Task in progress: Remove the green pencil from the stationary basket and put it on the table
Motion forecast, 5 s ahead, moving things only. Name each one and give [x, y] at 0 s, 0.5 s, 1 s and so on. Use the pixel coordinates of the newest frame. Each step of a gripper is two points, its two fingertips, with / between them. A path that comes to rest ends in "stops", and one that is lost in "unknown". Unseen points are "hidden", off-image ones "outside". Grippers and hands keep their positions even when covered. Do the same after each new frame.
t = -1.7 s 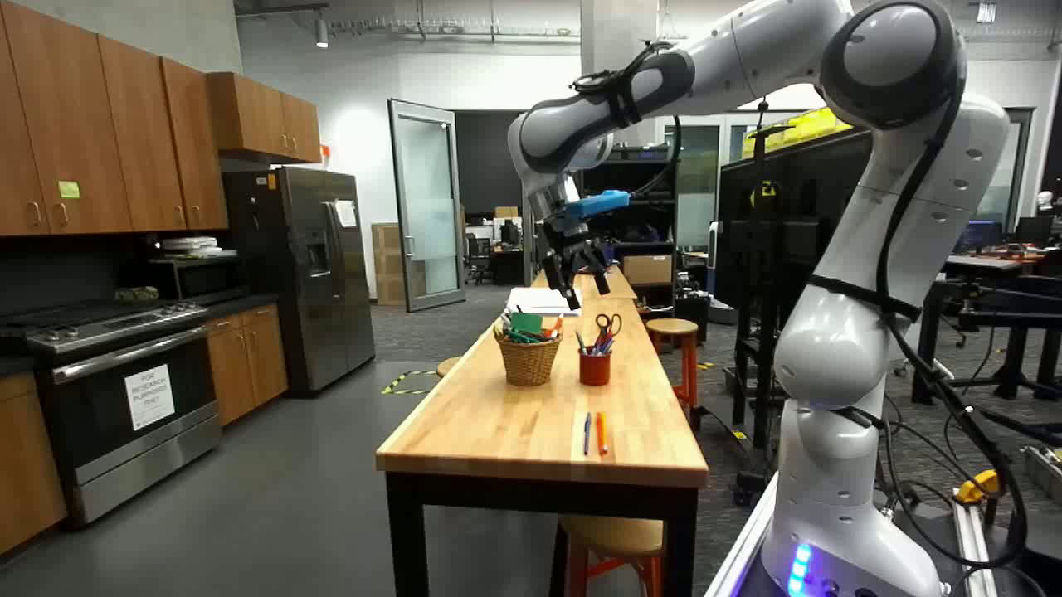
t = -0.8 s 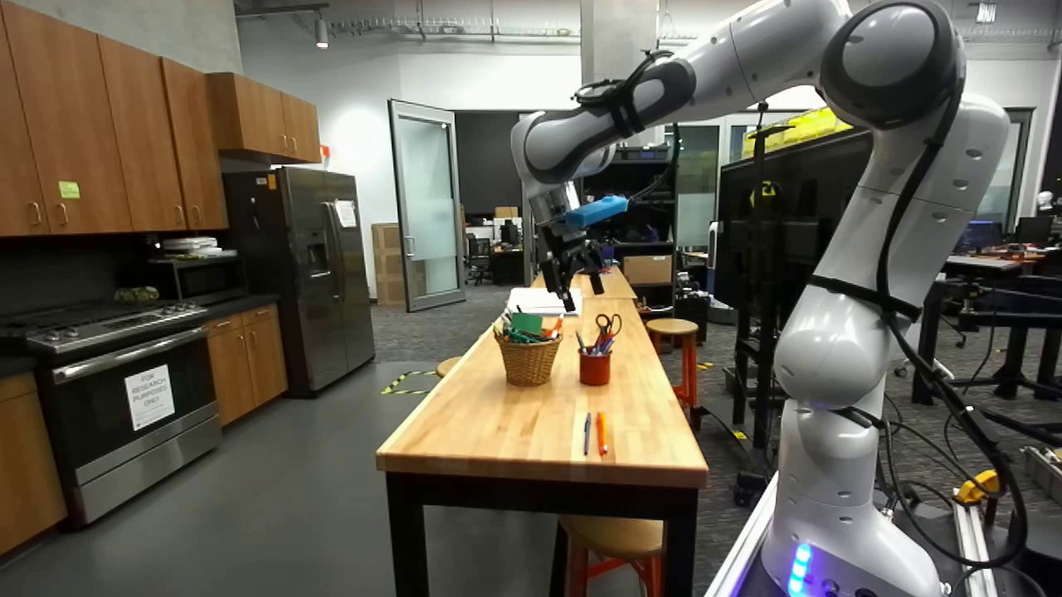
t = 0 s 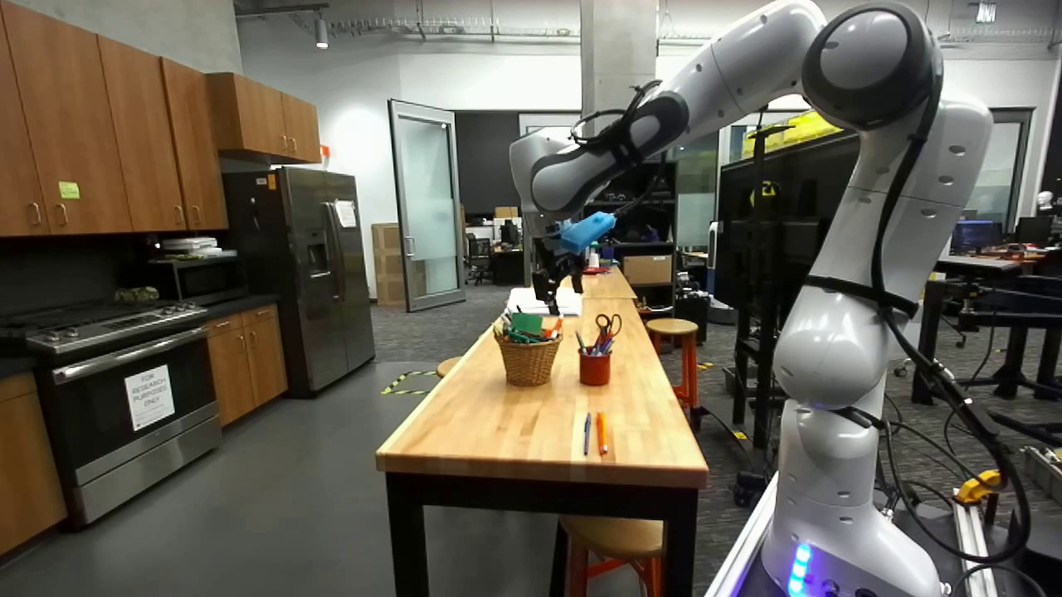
gripper: [578, 294]/[556, 314] [566, 296]/[548, 321] [545, 303]/[529, 330] [535, 315]/[515, 343] [525, 325]/[505, 352] stops

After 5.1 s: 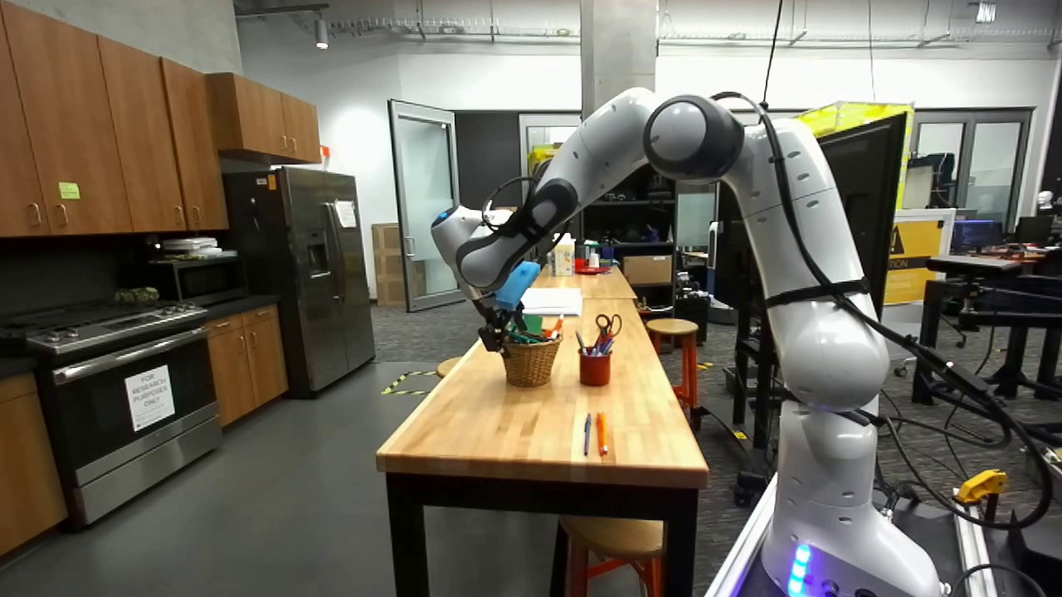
green pencil: [524, 337] [524, 337] [524, 337] [524, 337] [524, 337] [524, 339] [524, 339] [522, 337] [517, 330] [513, 319] [510, 314]
gripper: [524, 330]/[509, 355] [520, 330]/[505, 356] [518, 331]/[503, 357] [520, 331]/[506, 357] [519, 331]/[507, 356] [517, 337]/[510, 350] [515, 339]/[513, 342] [513, 335]/[511, 337] [507, 325]/[505, 327] [504, 308]/[502, 311] [501, 301]/[499, 303]

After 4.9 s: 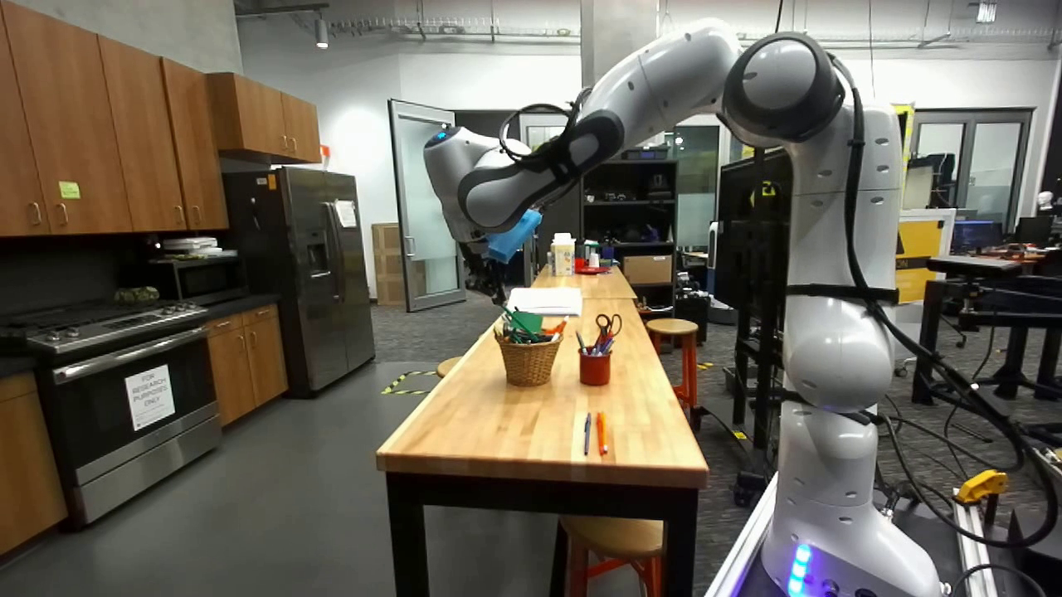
green pencil: [509, 313] [516, 320] [528, 345] [540, 371] [549, 383] [557, 395] hidden hidden hidden hidden hidden
gripper: [501, 301]/[500, 303] [508, 312]/[507, 315] [527, 343]/[526, 346] [534, 371]/[535, 375] [544, 384]/[545, 388] [550, 390]/[551, 395] [558, 405]/[558, 409] [562, 414]/[563, 419] [564, 421]/[565, 425] [569, 430]/[570, 434] [570, 432]/[572, 436]

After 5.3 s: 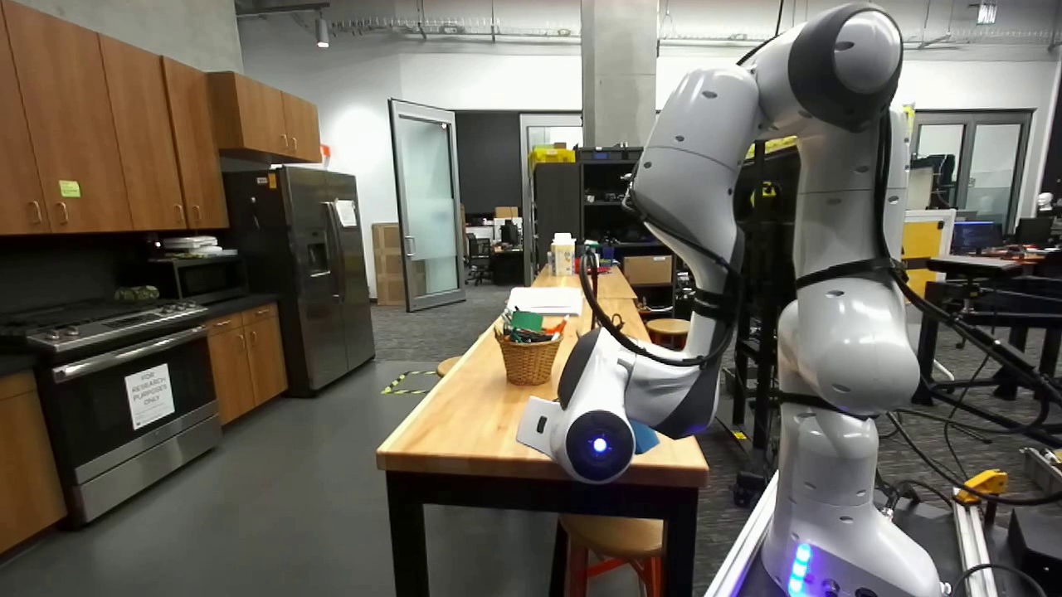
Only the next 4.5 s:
gripper: [566, 432]/[568, 436] [565, 434]/[567, 438] [566, 432]/[568, 436] [566, 429]/[571, 437] [568, 433]/[571, 437] [563, 412]/[575, 434] [562, 368]/[569, 412] [584, 342]/[574, 381] [615, 323]/[591, 354] [628, 312]/[592, 332]

